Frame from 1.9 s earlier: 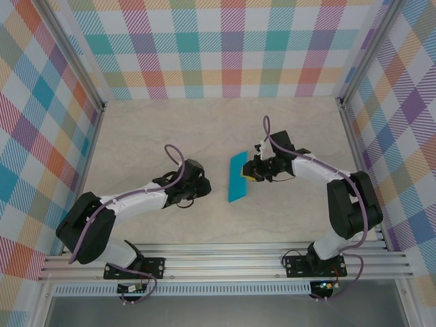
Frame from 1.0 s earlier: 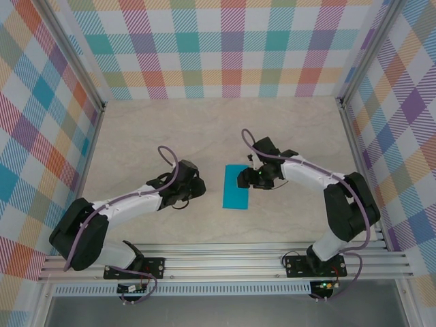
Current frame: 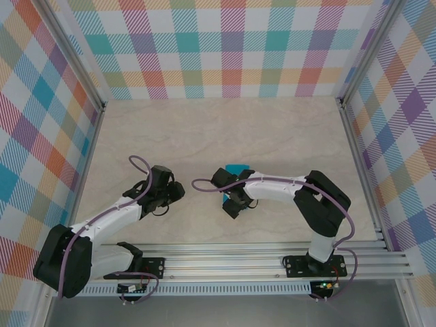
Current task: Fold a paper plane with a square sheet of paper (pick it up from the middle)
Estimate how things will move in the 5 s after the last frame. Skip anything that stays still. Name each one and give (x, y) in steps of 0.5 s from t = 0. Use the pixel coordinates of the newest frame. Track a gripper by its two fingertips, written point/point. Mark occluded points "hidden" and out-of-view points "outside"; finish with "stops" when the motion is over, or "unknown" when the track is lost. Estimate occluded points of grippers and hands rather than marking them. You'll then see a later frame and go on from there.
blue sheet of paper: (236, 187) (236, 186) (236, 181) (236, 179) (236, 178) (237, 179) (231, 182) (225, 185) (227, 189) (229, 193) (230, 194)
robot's left gripper: (175, 193)/(181, 190) (175, 193)/(181, 190) (176, 193)/(182, 191) (176, 194)/(182, 192) (178, 195)/(183, 192) (178, 195)/(184, 192) (182, 193)/(187, 190) (182, 188)/(188, 185) (193, 190)/(202, 184) (212, 190)/(223, 182) (222, 192)/(229, 187)
robot's right gripper: (234, 211)/(246, 197) (235, 208)/(245, 196) (235, 202)/(243, 192) (234, 198)/(240, 191) (230, 199)/(236, 192) (234, 194)/(236, 192) (234, 192)/(235, 192) (228, 192)/(228, 192) (227, 204)/(228, 204) (229, 207)/(229, 206) (230, 207)/(231, 207)

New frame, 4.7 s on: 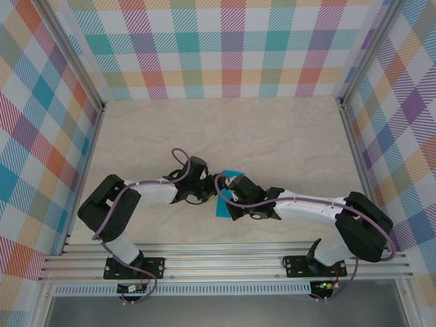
robot's left gripper: (217, 193)/(228, 186) (225, 191)/(229, 187) (226, 190)/(230, 187) (227, 189)/(230, 186) (224, 191)/(229, 188) (212, 186)/(219, 181) (206, 189)/(213, 186) (214, 194)/(219, 193) (221, 195)/(226, 194) (224, 194)/(228, 193) (227, 194)/(231, 192)
robot's right gripper: (229, 207)/(230, 206) (229, 208)/(233, 206) (226, 207)/(233, 203) (225, 204)/(231, 201) (228, 203)/(228, 203) (231, 200)/(231, 200) (236, 200)/(237, 200) (236, 197)/(236, 197) (237, 196)/(237, 196) stops

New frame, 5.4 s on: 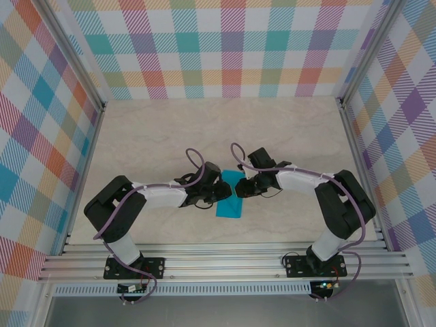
robot's right gripper: (237, 194)/(241, 193) (233, 197)/(240, 196) (233, 199)/(240, 199) (233, 198)/(237, 198) (235, 198)/(235, 198) (235, 199)/(235, 199) (237, 201)/(237, 201) (238, 199)/(238, 199) (237, 199)/(237, 199) (237, 196)/(238, 196) (238, 196)/(238, 196)

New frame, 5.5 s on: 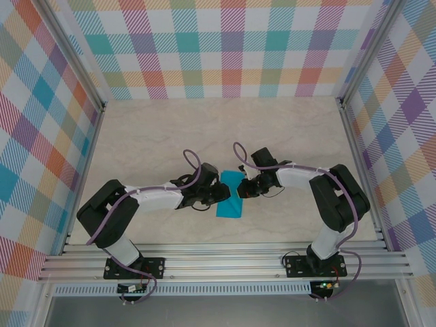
robot's left gripper: (224, 196)/(229, 194) (228, 193)/(233, 192) (229, 196)/(233, 195) (229, 196)/(233, 195) (229, 196)/(233, 195) (228, 192)/(234, 190) (232, 192)/(237, 191) (229, 197)/(234, 196) stops
robot's right gripper: (239, 195)/(239, 195) (239, 196)/(240, 195) (240, 196)/(240, 196) (240, 196)/(241, 196) (240, 196)/(240, 196) (240, 196)/(240, 196) (240, 196)/(240, 196) (239, 196)/(240, 196) (238, 190)/(243, 189) (238, 200)/(239, 200) (235, 204)/(236, 204)

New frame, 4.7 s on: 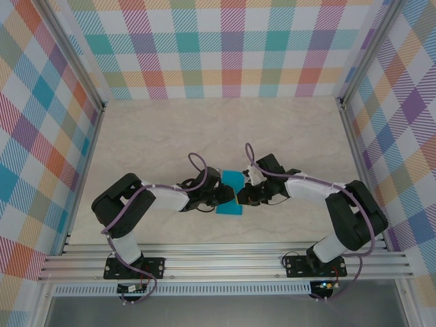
robot's right gripper: (236, 202)/(238, 203) (234, 204)/(235, 204) (236, 208)/(238, 208) (237, 209)/(239, 210) (235, 207)/(237, 208) (237, 213)/(239, 214) (237, 216)/(240, 216) (239, 219)/(242, 220) (237, 211)/(240, 212) (238, 215)/(239, 216) (238, 215)/(239, 216)

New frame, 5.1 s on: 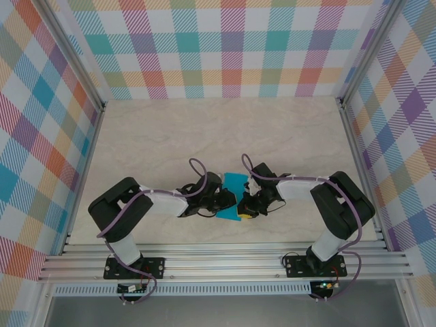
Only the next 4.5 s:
robot's left gripper: (234, 202)/(236, 202) (232, 205)/(234, 204) (227, 199)/(229, 198) (220, 192)/(223, 191) (218, 185)/(221, 184) (227, 195)/(229, 194) stops
robot's right gripper: (238, 215)/(239, 216) (238, 215)/(239, 215) (237, 214)/(238, 214) (237, 214)/(238, 214) (237, 214)/(238, 214) (237, 213)/(238, 214) (229, 205)/(231, 206) (232, 211)/(235, 212) (235, 219)/(238, 220) (238, 213)/(243, 214)

